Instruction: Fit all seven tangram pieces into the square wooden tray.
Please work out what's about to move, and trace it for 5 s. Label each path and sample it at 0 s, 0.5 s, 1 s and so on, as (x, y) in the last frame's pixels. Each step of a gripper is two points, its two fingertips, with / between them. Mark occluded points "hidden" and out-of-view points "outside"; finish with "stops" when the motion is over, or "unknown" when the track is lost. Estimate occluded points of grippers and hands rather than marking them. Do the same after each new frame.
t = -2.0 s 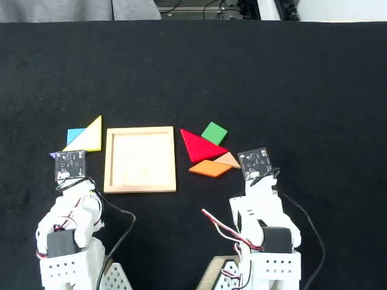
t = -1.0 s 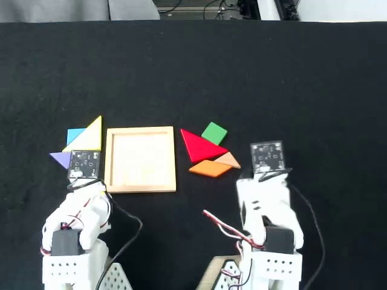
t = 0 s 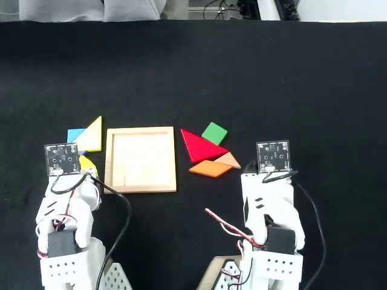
left gripper: (77, 156)/(81, 155) (84, 161)/(88, 160) (63, 146)/(67, 146) (48, 134)/(52, 135) (57, 141)/(64, 144) (70, 150)/(81, 159) (75, 148)/(90, 162) (80, 147)/(98, 164) (73, 137)/(95, 154) (73, 134)/(96, 150) (72, 131)/(104, 148)
right gripper: (254, 160)/(258, 159) (254, 160)/(258, 159) (254, 160)/(258, 159) (254, 161)/(258, 160) (253, 163)/(258, 162) (253, 163)/(257, 162) (252, 163)/(256, 163) (251, 164)/(255, 163) (241, 172)/(246, 170) stops

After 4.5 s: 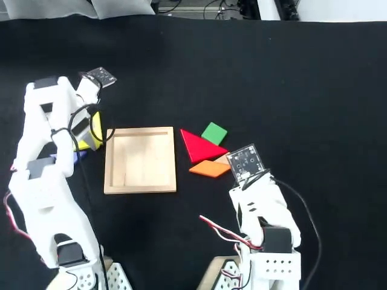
large yellow triangle: (88, 136) (88, 135) (87, 135) (86, 134) (82, 126) (68, 99) (67, 112) (95, 145) (113, 157) (119, 159) (121, 159)
left gripper: (73, 134)/(96, 150) (72, 131)/(104, 148) (73, 131)/(105, 147) (73, 130)/(105, 145) (70, 123)/(100, 135) (56, 96)/(91, 101) (54, 110)/(94, 107) (83, 143)/(122, 141) (101, 155)/(138, 152) (106, 156)/(142, 155) (108, 157)/(143, 157)

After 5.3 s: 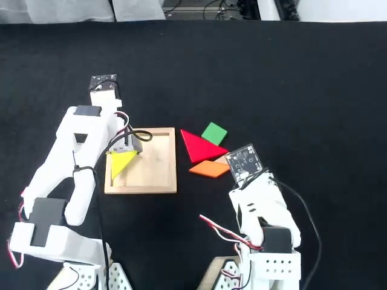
large yellow triangle: (120, 156) (122, 157) (123, 157) (124, 158) (124, 158) (123, 159) (117, 166) stops
left gripper: (107, 153)/(141, 152) (105, 154)/(144, 153) (102, 155)/(147, 154) (115, 148)/(156, 150) (133, 147)/(148, 150) (137, 155)/(147, 158) (127, 138)/(137, 141) (95, 169)/(106, 170) (71, 195)/(81, 194) (74, 193)/(82, 191) (73, 185)/(79, 184)
right gripper: (240, 174)/(244, 172) (240, 174)/(244, 172) (240, 174)/(244, 172) (240, 174)/(244, 172) (240, 174)/(244, 172) (240, 174)/(244, 172) (240, 174)/(244, 172) (240, 174)/(246, 172) (239, 174)/(252, 167) (234, 169)/(265, 147) (211, 169)/(237, 142)

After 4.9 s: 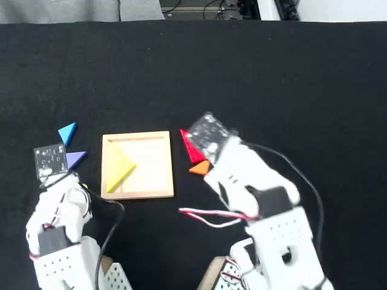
orange parallelogram: (210, 169) (210, 169) hidden hidden (210, 178) (197, 164) (168, 163) (161, 168) (157, 170) stops
right gripper: (212, 165)/(239, 137) (208, 182)/(228, 158) (204, 183)/(219, 165) (205, 182)/(216, 169) (205, 182)/(216, 169) (189, 167)/(204, 157) (160, 163)/(177, 159) (152, 167)/(169, 164) (149, 169)/(166, 167) (147, 169)/(168, 166) (146, 156)/(168, 152)

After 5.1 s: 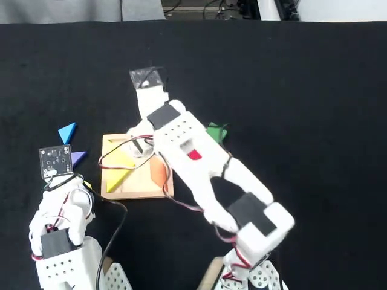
right gripper: (146, 154)/(167, 150) (151, 166)/(169, 162) (153, 167)/(169, 163) (152, 166)/(169, 161) (143, 158)/(161, 152) (163, 158)/(180, 151) (184, 159)/(201, 150) (204, 162)/(220, 150) (201, 170)/(217, 148) (196, 168)/(212, 142) (197, 163)/(211, 140)

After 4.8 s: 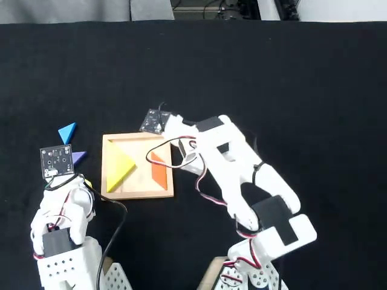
large red triangle: hidden hidden (198, 144) (202, 142) (207, 139) (206, 137) (205, 137) (206, 137) (204, 139) (176, 155) (145, 175)
right gripper: (197, 165)/(211, 140) (198, 159)/(210, 138) (197, 154)/(209, 132) (202, 152)/(215, 131) (206, 149)/(222, 130) (203, 145)/(218, 124) (202, 144)/(216, 123) (202, 145)/(214, 125) (201, 147)/(212, 127) (176, 163)/(183, 141) (148, 184)/(151, 161)

